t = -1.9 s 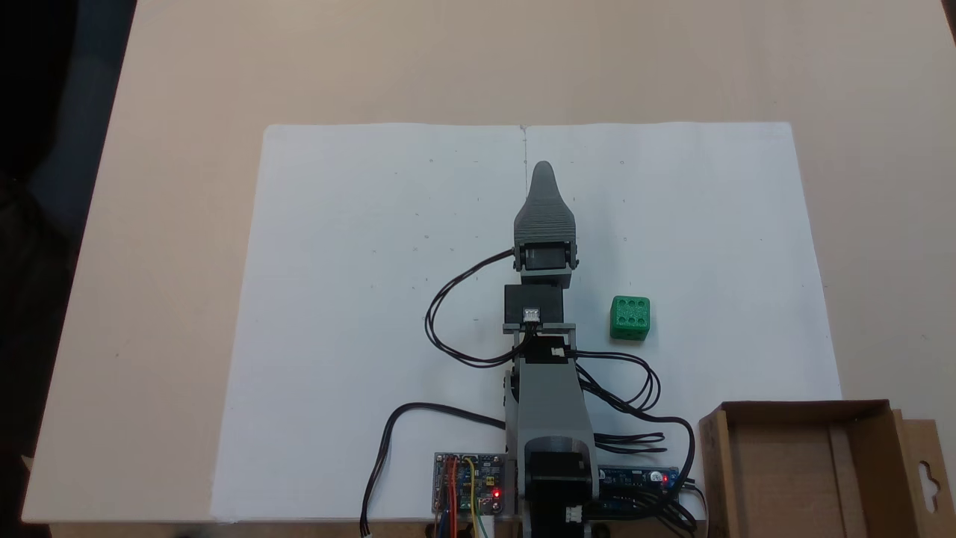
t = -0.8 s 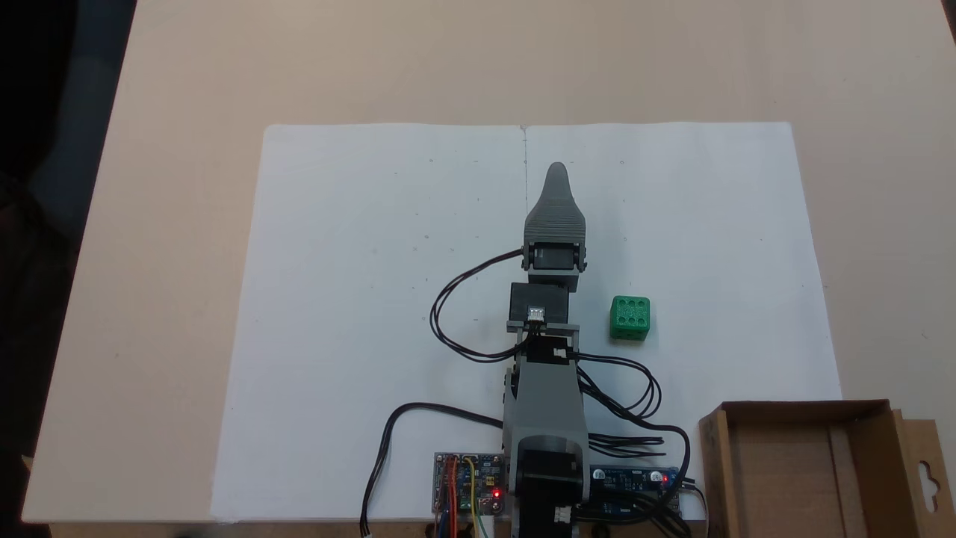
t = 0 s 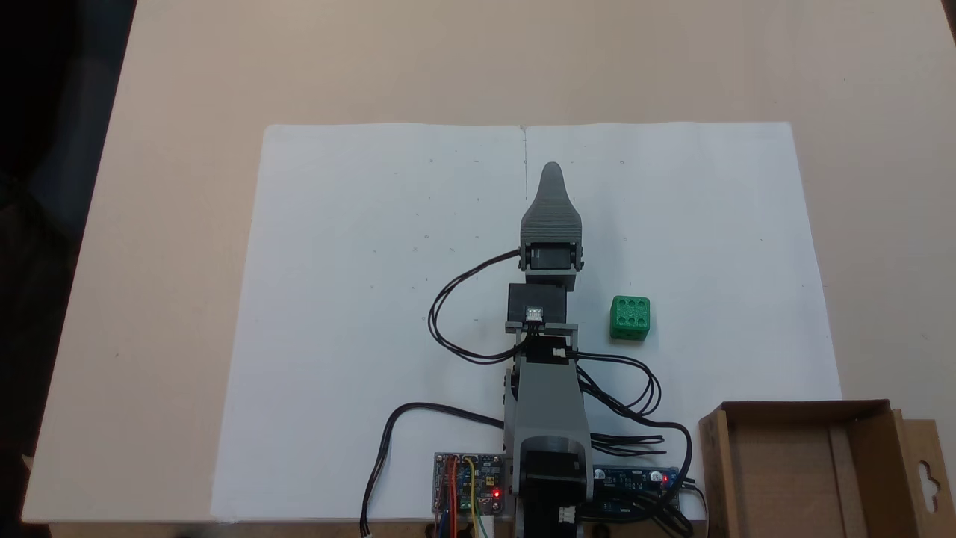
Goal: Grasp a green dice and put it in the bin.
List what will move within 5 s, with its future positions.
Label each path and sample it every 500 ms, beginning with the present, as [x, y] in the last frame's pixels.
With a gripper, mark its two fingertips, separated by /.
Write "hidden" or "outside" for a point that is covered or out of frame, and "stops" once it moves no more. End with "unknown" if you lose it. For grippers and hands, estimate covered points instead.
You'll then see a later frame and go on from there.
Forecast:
gray robot gripper: [551, 163]/[550, 182] [548, 163]/[547, 182] [573, 165]/[569, 186] [597, 167]/[592, 190] [624, 260]/[617, 271] [641, 296]/[632, 305] [638, 311]/[620, 327] [651, 314]/[617, 338] [659, 308]/[618, 335] [652, 300]/[616, 329] [645, 292]/[613, 324]

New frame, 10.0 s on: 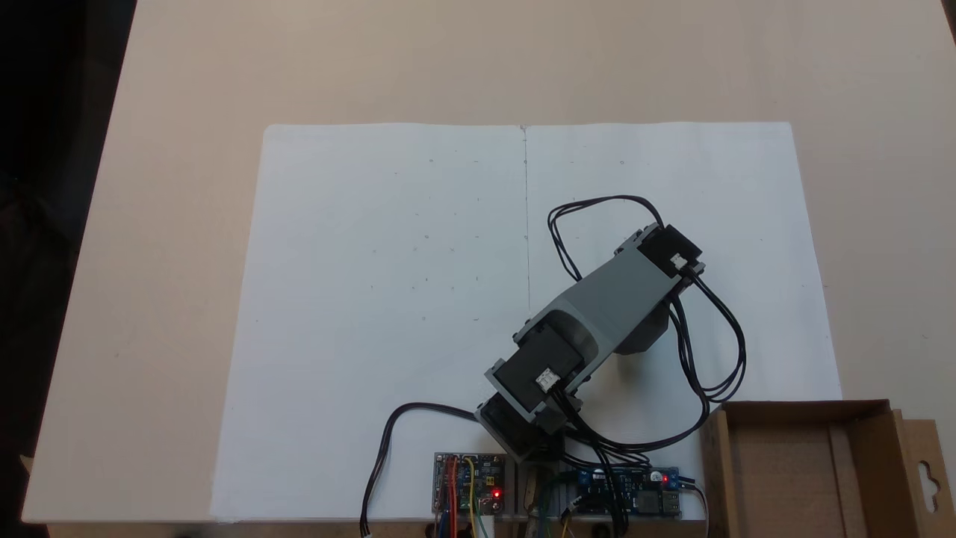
gray robot gripper: [642, 302]/[609, 330] [645, 300]/[614, 326] [642, 305]/[614, 327] [646, 301]/[621, 320] [714, 276]/[687, 296] [903, 297]/[868, 310] [891, 426]/[857, 425] [856, 459]/[823, 455] [874, 481]/[813, 472] [942, 333]/[915, 344] [843, 91]/[820, 125]

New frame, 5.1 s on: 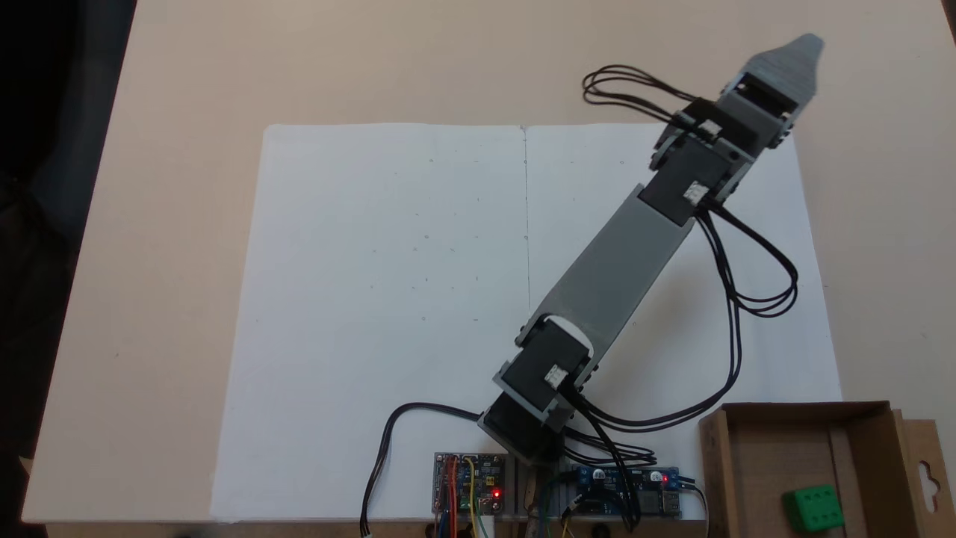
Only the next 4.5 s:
gray robot gripper: [814, 37]/[792, 76] [584, 111]/[581, 133] [566, 148]/[563, 168] [547, 185]/[546, 204] [542, 179]/[541, 198] [542, 164]/[542, 184] [551, 163]/[551, 182] [557, 163]/[556, 182] [551, 163]/[549, 182] [549, 163]/[547, 182]

